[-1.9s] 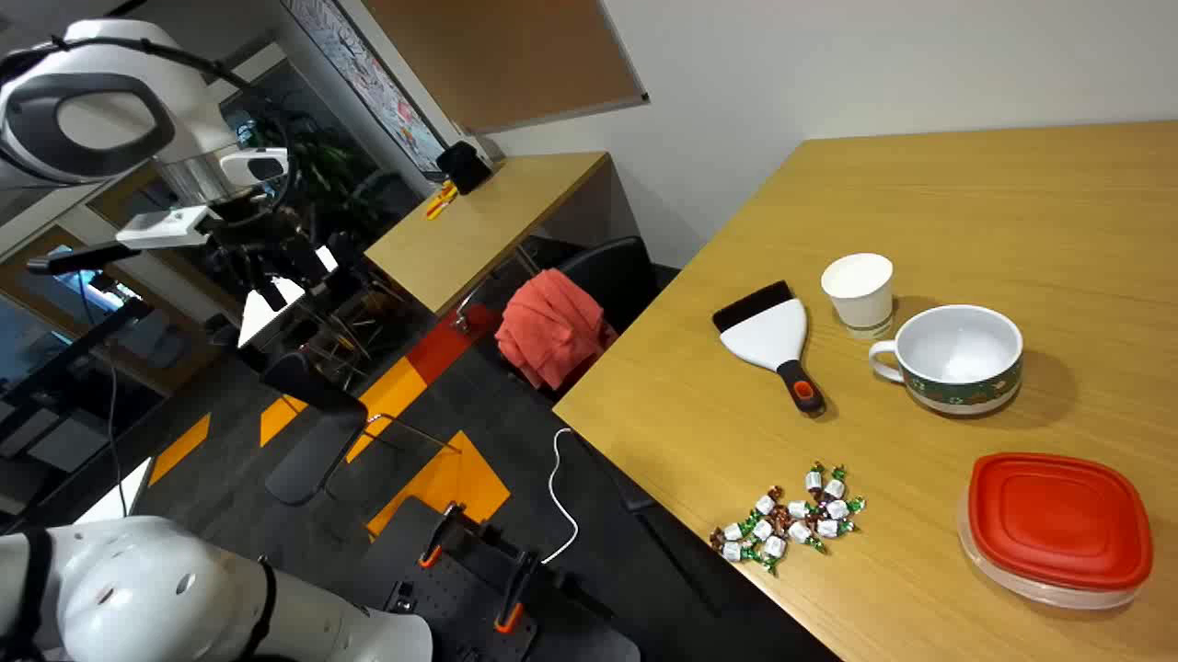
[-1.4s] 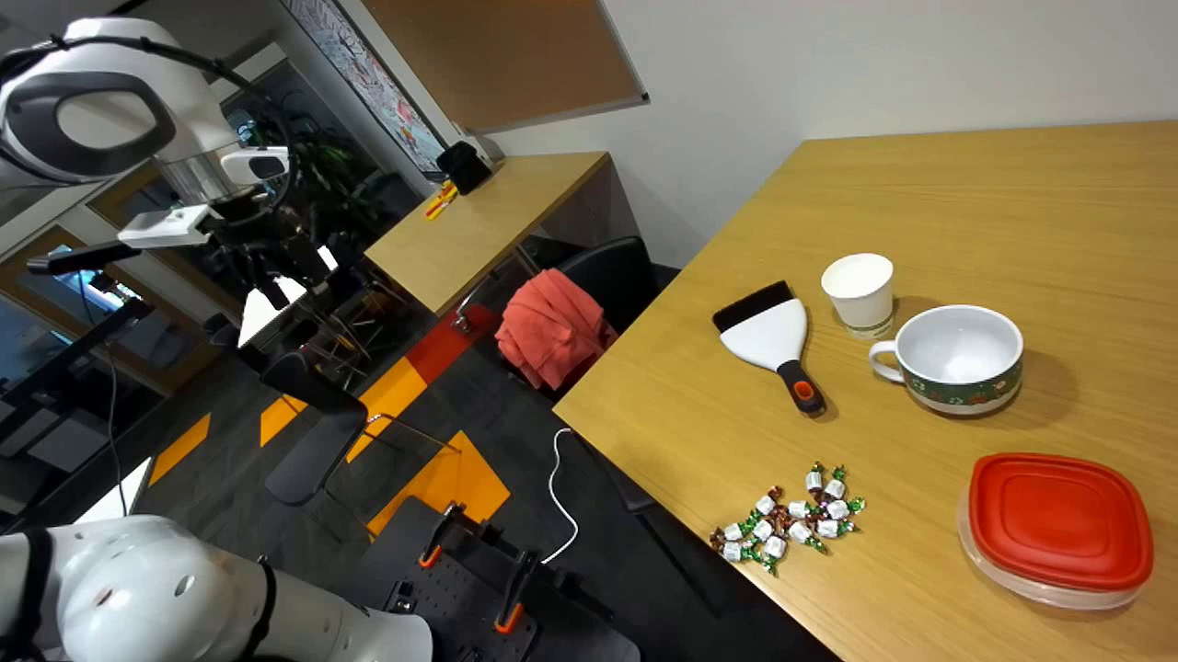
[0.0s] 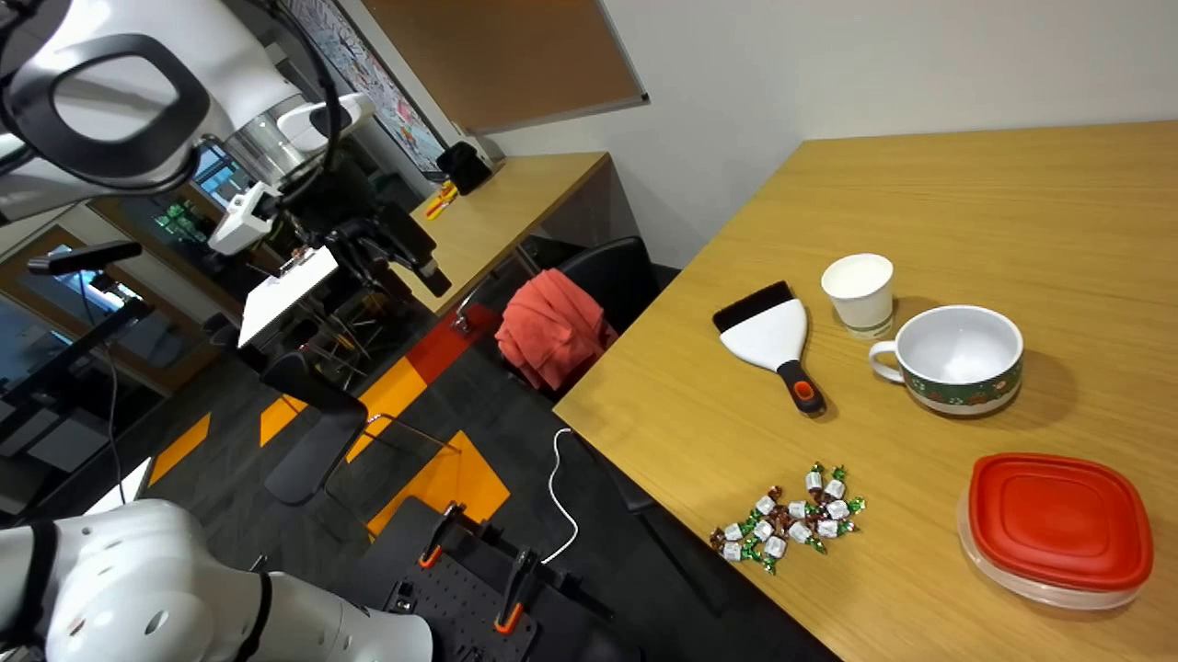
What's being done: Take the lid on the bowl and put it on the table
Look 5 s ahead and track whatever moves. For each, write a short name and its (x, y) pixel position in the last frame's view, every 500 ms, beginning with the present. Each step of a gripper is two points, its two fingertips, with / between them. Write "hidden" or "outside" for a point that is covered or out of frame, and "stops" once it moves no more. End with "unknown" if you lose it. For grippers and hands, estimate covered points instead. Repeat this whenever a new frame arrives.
gripper: (445, 288)/(407, 295) (546, 295)/(499, 298) (644, 368)/(585, 359) (672, 394)/(609, 381) (737, 382)/(665, 378) (843, 427)/(746, 425) (926, 460)/(810, 460) (933, 466)/(821, 456) (962, 480)/(861, 458) (992, 493)/(919, 475) (1004, 495)/(938, 480)

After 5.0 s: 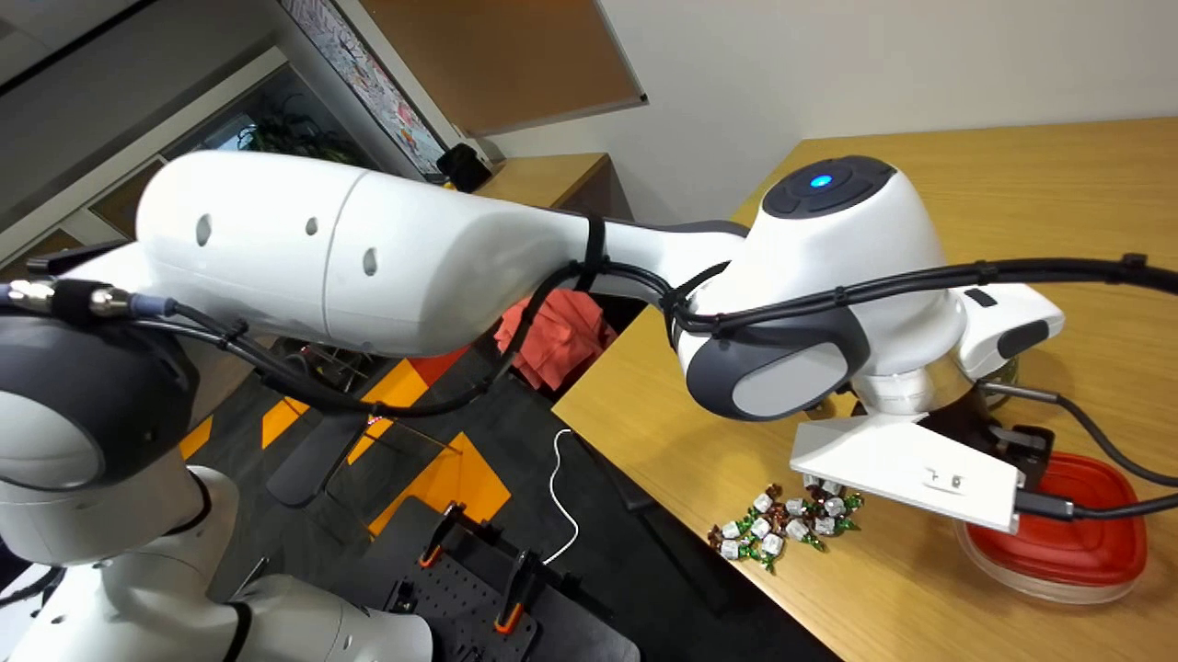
red plastic lid: (1058, 520) (1053, 519) (1053, 517) (1042, 513) (1051, 513) (1002, 448) (873, 358) (753, 297) (696, 268) (683, 262) (672, 266)
gripper: (1004, 495)/(938, 480) (993, 482)/(947, 474) (981, 485)/(940, 477) (970, 485)/(962, 484) (976, 483)/(968, 482) (935, 434)/(927, 433) (810, 361)/(803, 362) (706, 304)/(701, 307) (661, 289)/(658, 292) (660, 290)/(656, 293) (640, 271)/(637, 274)

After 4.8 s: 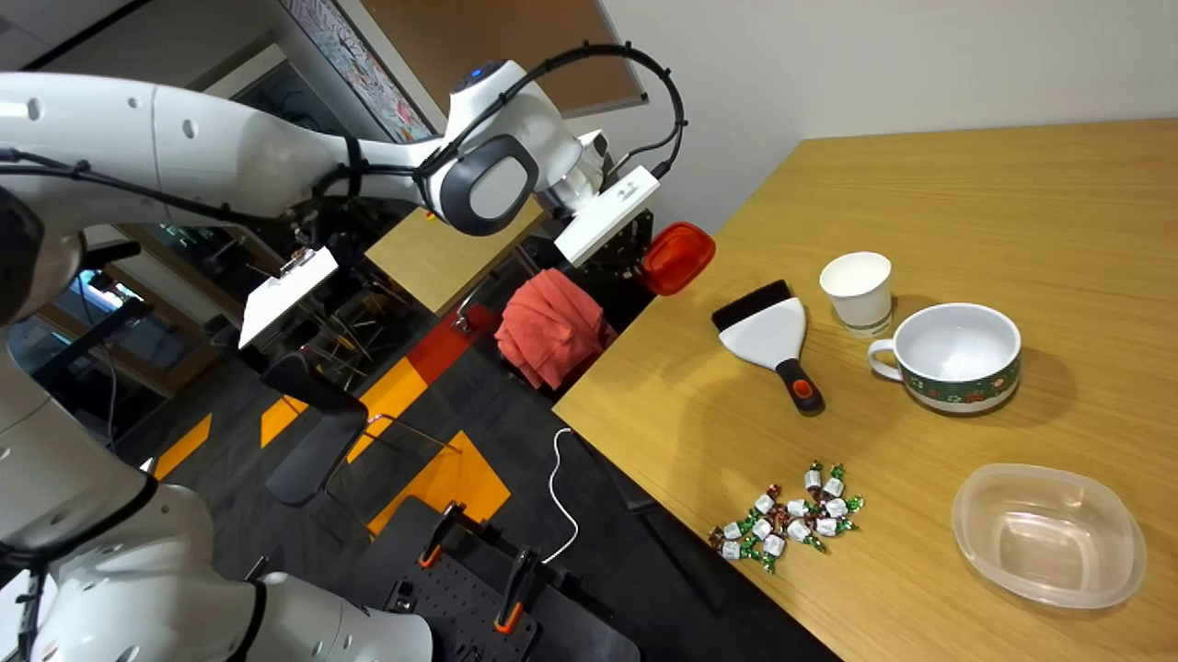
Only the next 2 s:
red plastic lid: (675, 257) (667, 279) (659, 300) (659, 317) (662, 334)
gripper: (646, 276)/(643, 279) (640, 283)/(638, 285) (636, 316)/(634, 318) (636, 331)/(634, 333) (644, 320)/(629, 337)

